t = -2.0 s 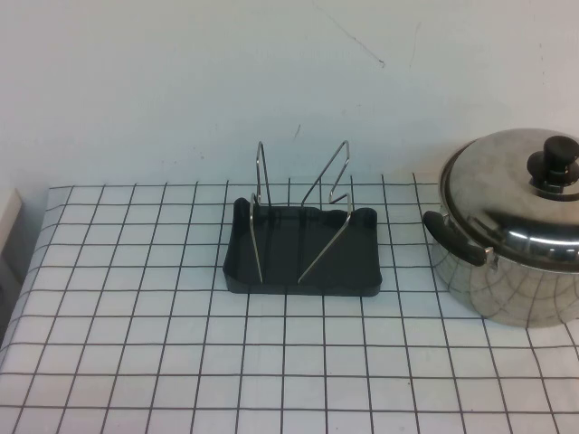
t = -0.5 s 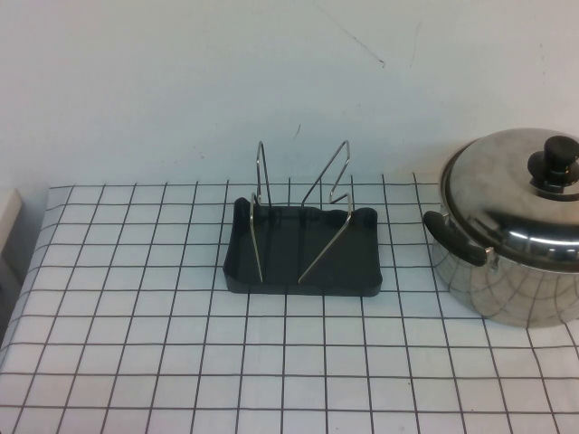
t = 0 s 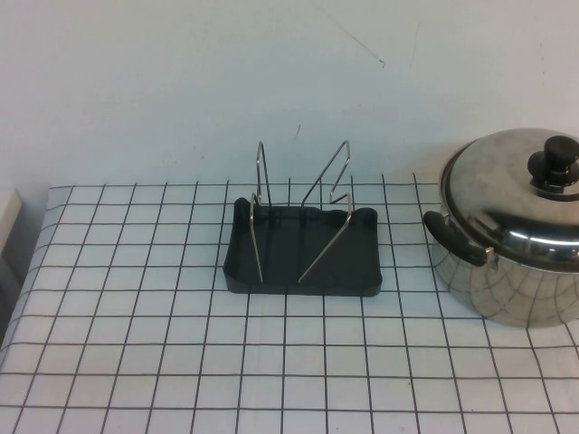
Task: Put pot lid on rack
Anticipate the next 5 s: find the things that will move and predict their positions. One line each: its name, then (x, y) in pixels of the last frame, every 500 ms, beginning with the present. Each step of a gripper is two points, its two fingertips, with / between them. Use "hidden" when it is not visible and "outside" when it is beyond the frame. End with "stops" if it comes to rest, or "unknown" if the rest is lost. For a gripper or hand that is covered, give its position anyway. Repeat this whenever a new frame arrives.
steel pot lid with black knob: (534, 199) (534, 199) (534, 199) (534, 199) (534, 199) (534, 199) (534, 199) (537, 191) (404, 224) (271, 257) (203, 309)
robot's left gripper: outside outside outside outside outside outside outside outside outside (32, 344)/(2, 341) (75, 373)/(28, 365)
robot's right gripper: outside outside outside outside outside (557, 137)/outside (512, 152)/(560, 136) (521, 136)/(548, 127) (511, 64)/(540, 44) (260, 194)/(282, 152) (177, 291)/(197, 244)

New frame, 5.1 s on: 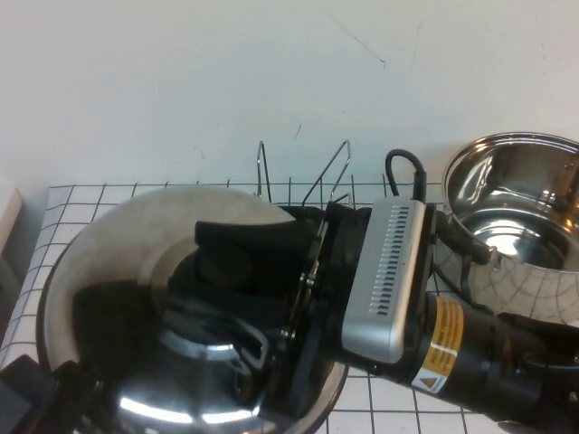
steel pot lid with black knob: (193, 321) (194, 313) (166, 336) (110, 349) (116, 258) (179, 145) (250, 112) (298, 130) (291, 169) (300, 168) (303, 177)
robot's left gripper: (75, 374)/(33, 366) (95, 392)/(65, 383) (77, 377)/(55, 364) (63, 368)/(60, 366) outside (182, 6)/(183, 5) (264, 36)/(264, 35) (298, 71)/(298, 70) (296, 111)/(296, 110) (298, 92)/(299, 91) (311, 126)/(312, 125)
robot's right gripper: (179, 281)/(201, 234) (209, 212)/(236, 179) (160, 308)/(180, 259) (159, 292)/(195, 225) (233, 161)/(283, 90) (366, 267)/(368, 256) outside outside outside outside outside

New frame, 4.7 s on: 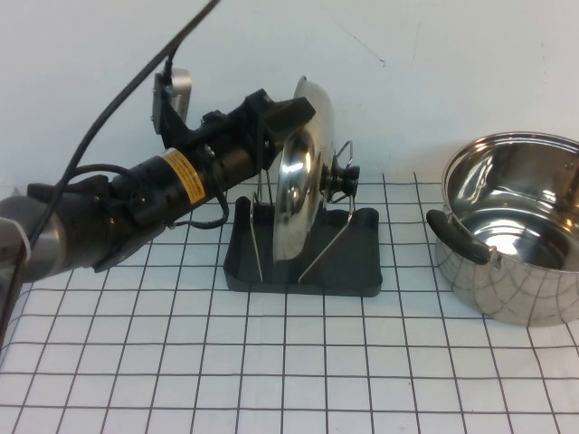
steel pot lid with black knob: (305, 169) (301, 183) stops
robot's left gripper: (308, 111)/(308, 110) (308, 144)/(319, 128) (285, 139)/(321, 120) (180, 69)/(188, 68) outside outside (76, 218)/(76, 218) (167, 297)/(167, 298) (165, 312)/(165, 312) (46, 279)/(47, 279) outside

